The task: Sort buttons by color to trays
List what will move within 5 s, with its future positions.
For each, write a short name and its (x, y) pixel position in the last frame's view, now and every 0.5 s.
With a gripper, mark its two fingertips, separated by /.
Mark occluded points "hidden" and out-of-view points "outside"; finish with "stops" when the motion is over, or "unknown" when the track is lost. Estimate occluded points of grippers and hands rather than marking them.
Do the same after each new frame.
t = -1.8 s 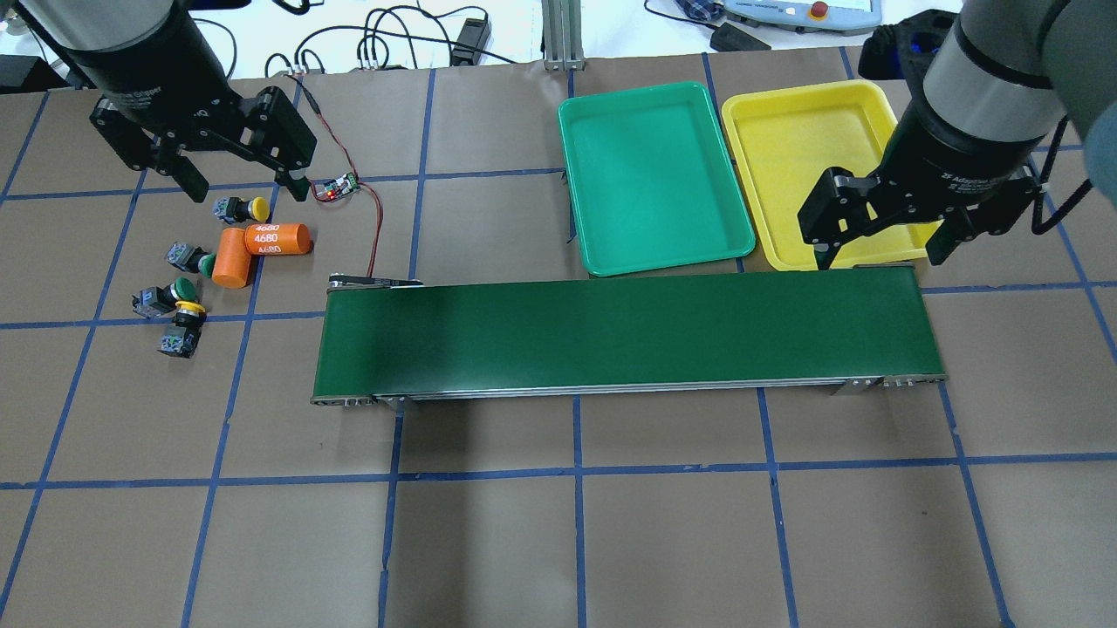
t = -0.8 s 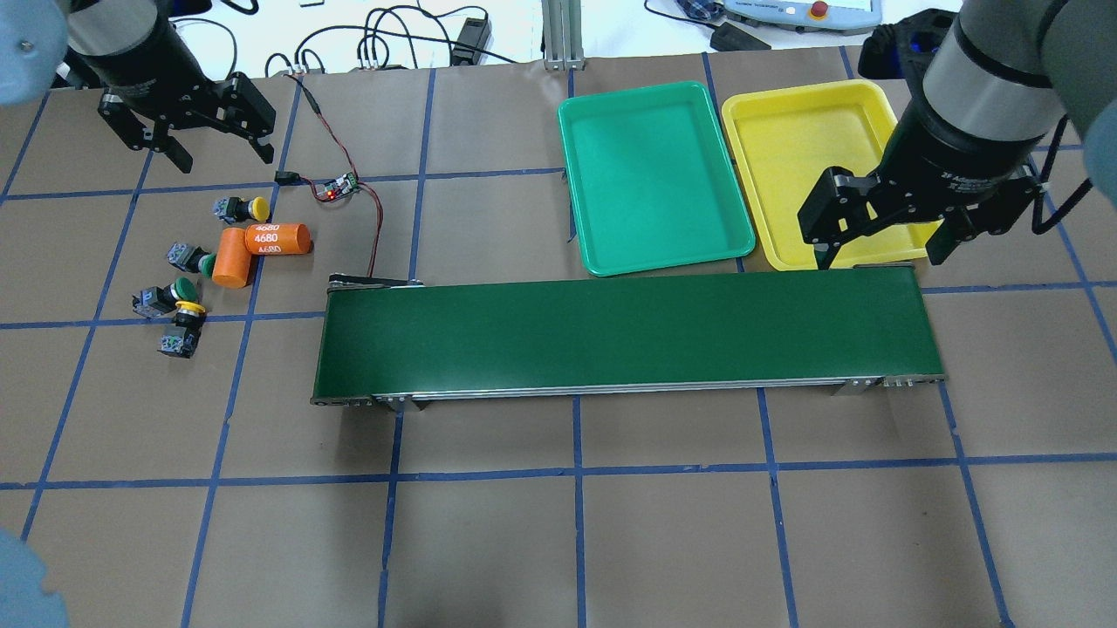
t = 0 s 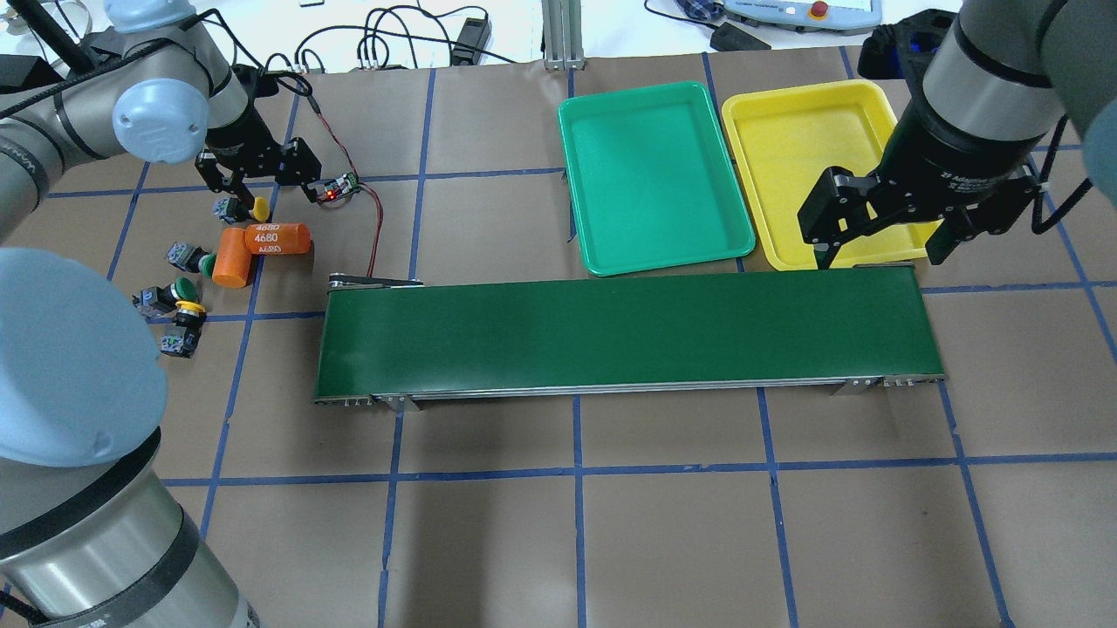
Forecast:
orange cylinder marked 4680: (277, 239) (277, 239) (277, 239) (276, 236) (273, 231) (313, 271) (359, 306) (390, 310) (404, 320) (416, 326) (427, 326)
robot's left gripper: (253, 205)/(310, 198) (245, 230)/(298, 231) (247, 234)/(299, 238) (251, 234)/(301, 235) (249, 230)/(298, 230) (273, 255)/(328, 247) (334, 310)/(393, 301) (364, 305)/(422, 299) (365, 319)/(430, 313) (300, 248)/(368, 241) (215, 198)/(268, 207)
robot's right gripper: (823, 260)/(925, 256) (824, 263)/(926, 260) (823, 265)/(925, 262) (822, 264)/(925, 261) (819, 255)/(921, 253) (827, 250)/(929, 248) (842, 247)/(945, 246) (861, 260)/(965, 259) (864, 264)/(967, 262) (862, 257)/(964, 256) (861, 256)/(963, 254)

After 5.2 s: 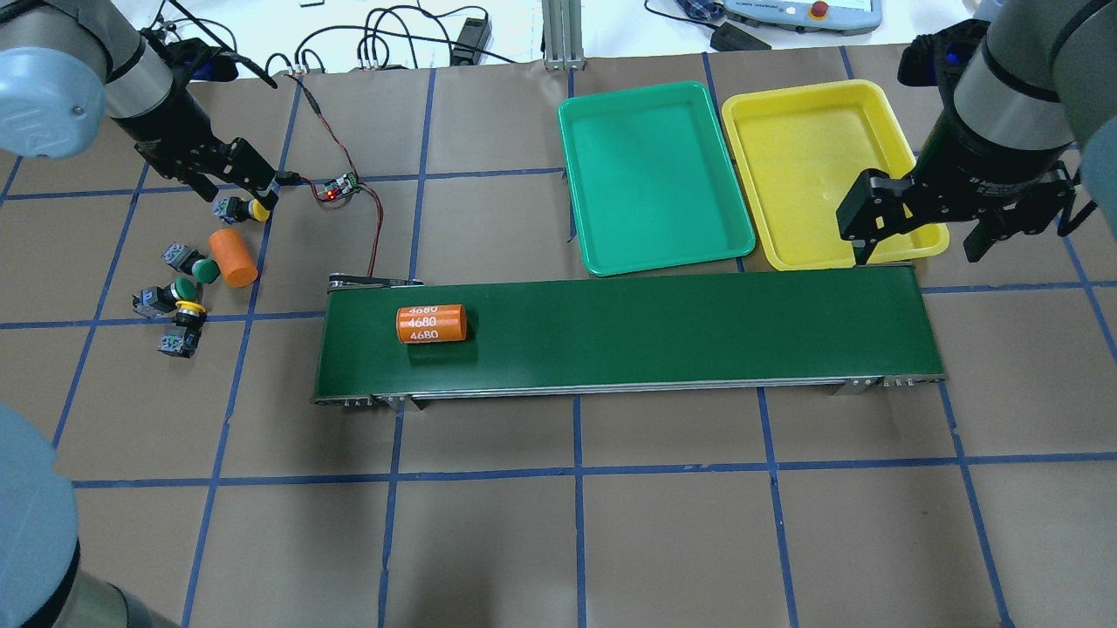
orange cylinder marked 4680: (431, 324) (455, 324) (471, 324) (485, 324) (499, 323) (514, 323) (528, 323) (542, 322) (556, 321) (568, 321) (578, 321)
robot's left gripper: (212, 200)/(253, 221) (211, 228)/(230, 263) (213, 237)/(230, 274) (210, 229)/(229, 267) (209, 228)/(229, 265) (213, 237)/(235, 272) (216, 240)/(237, 275) (215, 239)/(236, 274) (209, 229)/(233, 264) (214, 236)/(237, 270) (217, 241)/(240, 275)
robot's right gripper: (857, 254)/(957, 253) (856, 248)/(956, 247) (853, 248)/(950, 247) (850, 243)/(947, 242) (851, 240)/(948, 238) (852, 235)/(949, 233) (850, 234)/(945, 232) (849, 231)/(944, 230) (844, 216)/(936, 215) (836, 218)/(926, 218) (834, 190)/(922, 190)

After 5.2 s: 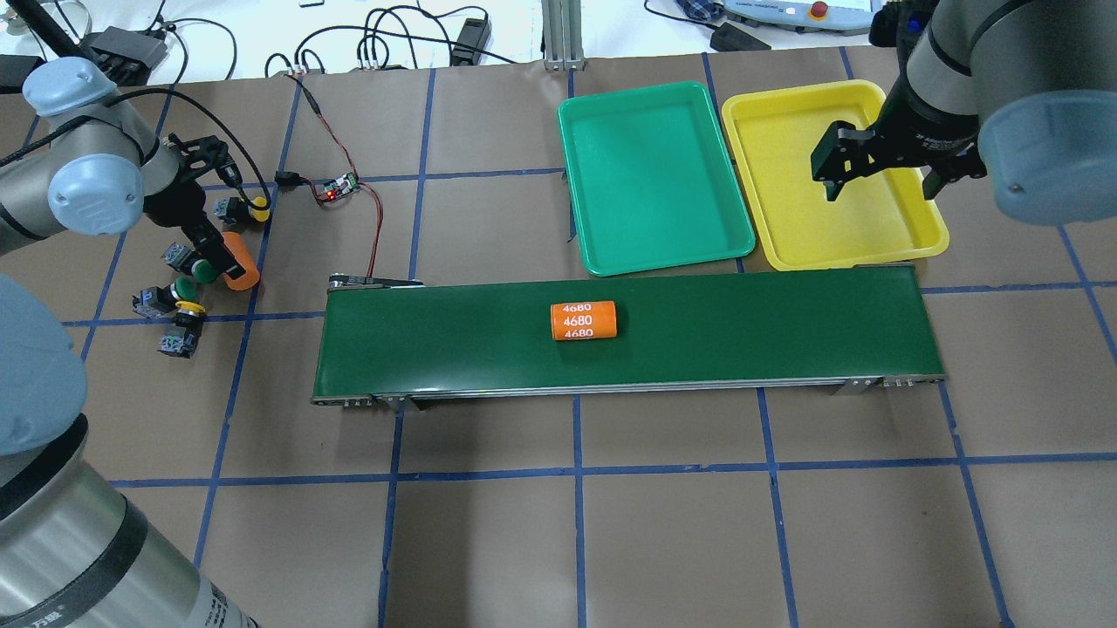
orange cylinder marked 4680: (583, 321) (600, 319) (619, 319) (631, 318) (646, 318) (663, 318) (678, 317) (692, 316) (704, 316) (722, 314) (739, 314)
plain orange cylinder: (237, 262) (241, 265) (244, 253) (308, 279) (366, 319) (399, 332) (413, 331) (427, 331) (438, 330) (457, 330) (472, 330)
robot's left gripper: (220, 246)/(242, 279) (224, 252)/(247, 282) (223, 250)/(269, 257) (302, 306)/(364, 290) (351, 338)/(411, 323) (362, 333)/(427, 323) (277, 259)/(343, 248) (214, 197)/(272, 186) (192, 181)/(247, 180) (201, 192)/(251, 189) (222, 218)/(269, 209)
robot's right gripper: (833, 183)/(922, 183) (840, 168)/(929, 167) (828, 189)/(912, 189) (819, 210)/(902, 210) (815, 195)/(900, 197) (812, 201)/(897, 203) (811, 203)/(895, 205) (805, 214)/(885, 216) (798, 224)/(876, 226) (795, 226)/(871, 229) (810, 205)/(893, 208)

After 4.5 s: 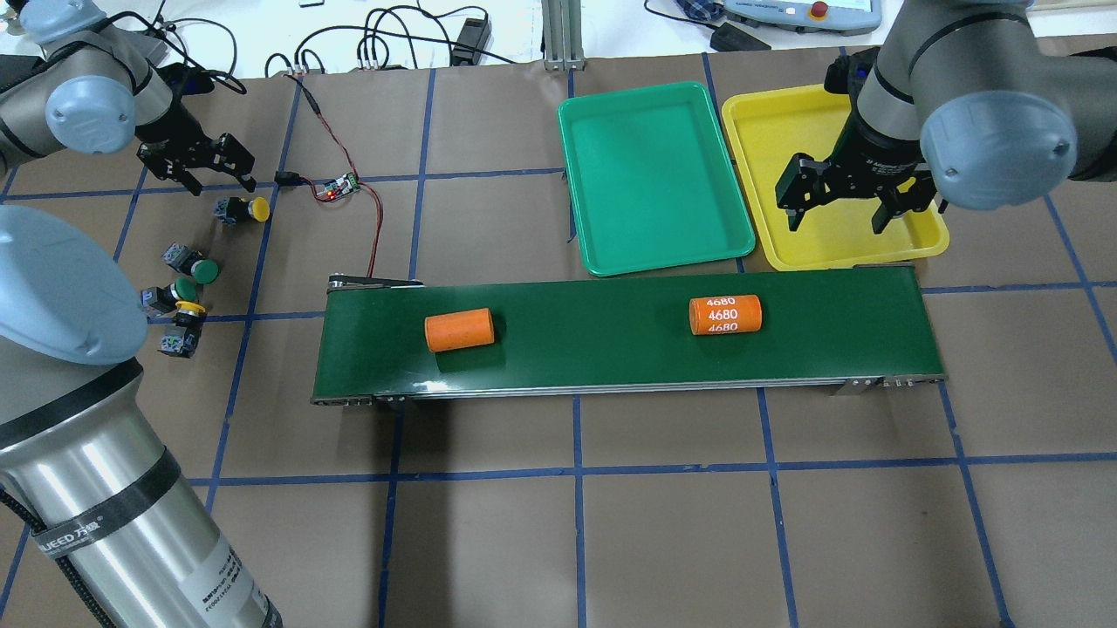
orange cylinder marked 4680: (724, 314) (740, 314) (756, 314) (772, 313) (788, 312) (806, 311) (821, 310) (838, 309) (854, 309) (870, 308) (887, 306)
plain orange cylinder: (459, 330) (473, 330) (489, 330) (505, 329) (521, 328) (537, 328) (552, 326) (570, 326) (585, 324) (601, 324) (617, 323)
yellow push button: (243, 209) (243, 209) (245, 205) (292, 237) (347, 277) (390, 314) (405, 324) (421, 321) (436, 321) (452, 320) (467, 319)
robot's left gripper: (202, 193)/(252, 189) (224, 220)/(271, 211) (233, 217)/(274, 210) (257, 222)/(302, 212) (334, 297)/(387, 286) (378, 331)/(431, 326) (368, 318)/(430, 311) (274, 265)/(344, 250) (142, 211)/(201, 211) (169, 240)/(218, 248) (174, 246)/(221, 256)
robot's right gripper: (796, 224)/(873, 227) (811, 205)/(895, 208) (812, 210)/(900, 214) (821, 199)/(913, 202) (823, 207)/(917, 210) (821, 219)/(914, 225) (831, 225)/(925, 233) (834, 227)/(929, 234) (837, 229)/(933, 237) (833, 258)/(934, 272) (784, 253)/(878, 262)

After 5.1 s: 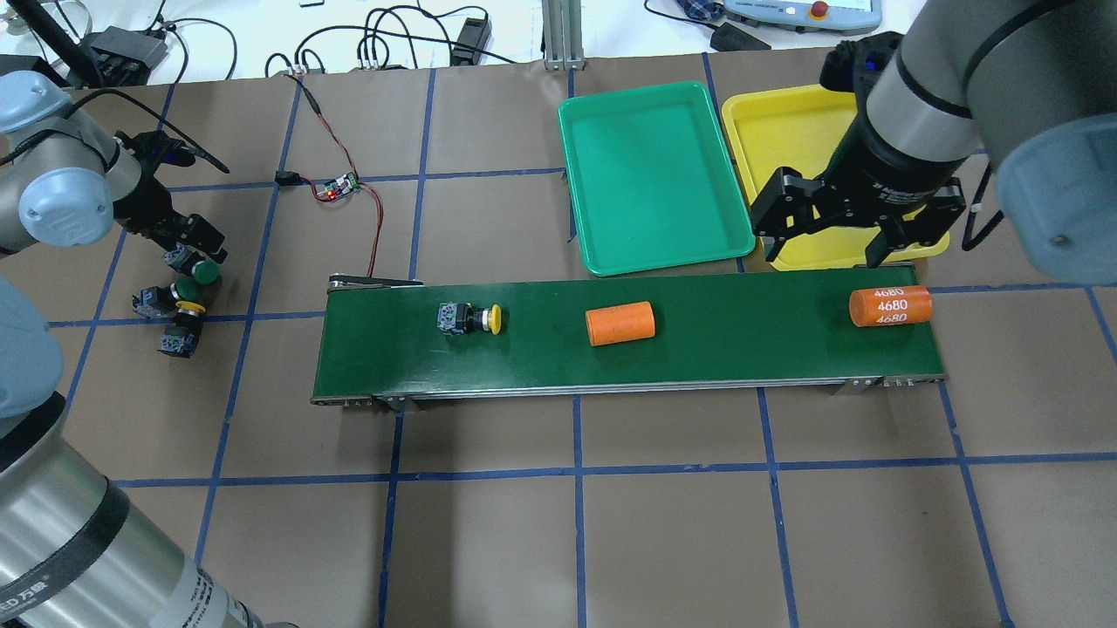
orange cylinder marked 4680: (890, 305) (908, 305) (935, 309) (964, 313) (990, 320) (1011, 330) stops
plain orange cylinder: (620, 323) (637, 323) (650, 322) (663, 321) (678, 321) (697, 321) (712, 320) (728, 318) (743, 318) (758, 318) (774, 316)
yellow push button: (469, 319) (485, 319) (498, 319) (511, 318) (526, 317) (545, 316) (559, 316) (573, 315) (588, 314) (603, 314) (619, 314)
green push button: (192, 263) (192, 265) (193, 265) (193, 265) (194, 264) (196, 259) (254, 243) (352, 267) (407, 304) (413, 327) (429, 326)
robot's left gripper: (175, 248)/(221, 258) (162, 247)/(210, 260) (171, 259)/(216, 272) (169, 255)/(215, 269) (173, 260)/(218, 275) (176, 256)/(214, 269) (219, 239)/(264, 240) (338, 270)/(390, 259) (394, 315)/(447, 305) (375, 323)/(440, 314) (345, 276)/(414, 263)
robot's right gripper: (773, 253)/(866, 260) (774, 252)/(866, 253) (796, 236)/(889, 242) (796, 246)/(888, 254) (799, 244)/(891, 258) (807, 248)/(901, 261) (808, 243)/(901, 272) (806, 254)/(889, 301) (805, 258)/(885, 308) (801, 267)/(879, 318) (796, 269)/(867, 323)

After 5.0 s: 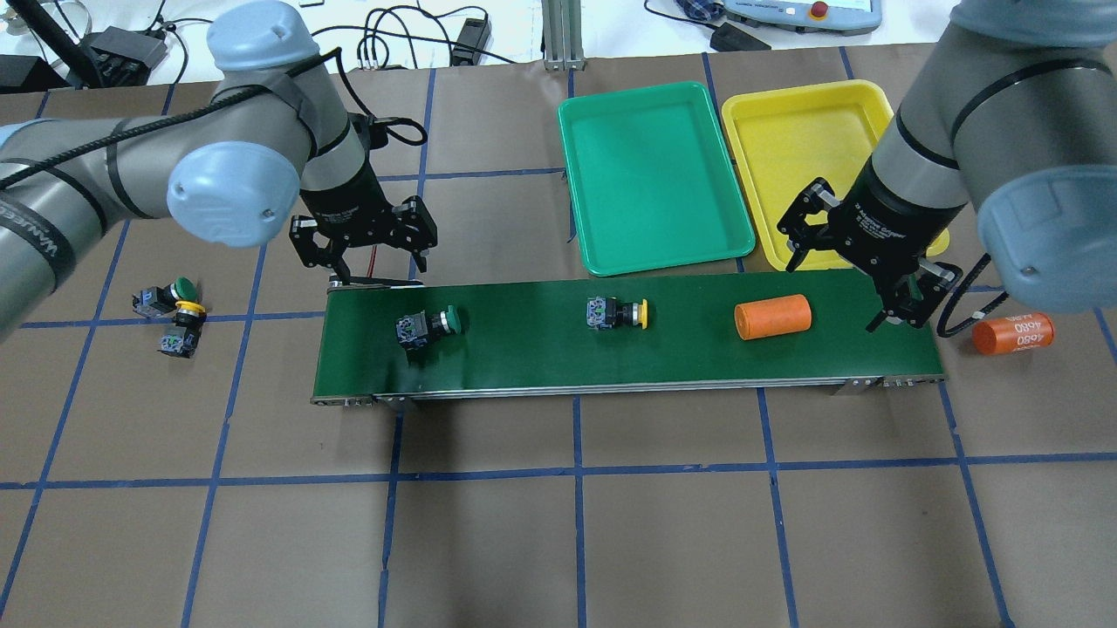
plain orange cylinder: (773, 316) (789, 316) (801, 316) hidden hidden hidden (871, 312) (886, 312) (900, 312) (917, 310) (939, 310)
yellow push button: (618, 314) (634, 312) (645, 312) (662, 311) (679, 310) (694, 310) (711, 310) (728, 306) (753, 281) (806, 222) (838, 197)
green push button: (428, 326) (443, 326) (456, 326) (472, 325) (489, 324) (504, 324) (519, 324) (534, 323) (548, 322) (564, 321) (581, 321)
green push button: (164, 298) (164, 298) (164, 298) (164, 298) (164, 298) (164, 298) (164, 298) (164, 298) (164, 295) (164, 283) (229, 270)
robot's left gripper: (351, 280)/(419, 268) (244, 249)/(311, 233) (142, 258)/(204, 245) (115, 273)/(174, 258) (116, 296)/(171, 280) (121, 297)/(176, 281) (127, 295)/(181, 278) (136, 301)/(188, 283) (139, 304)/(190, 287) (140, 296)/(184, 282) (199, 267)/(247, 260)
robot's right gripper: (797, 269)/(869, 323) (780, 275)/(844, 331) (746, 280)/(799, 337) (710, 271)/(753, 326) (691, 264)/(731, 318) (689, 276)/(728, 328) (688, 289)/(725, 337) (711, 298)/(729, 321) (744, 260)/(762, 284) (803, 205)/(821, 228) (822, 186)/(840, 207)

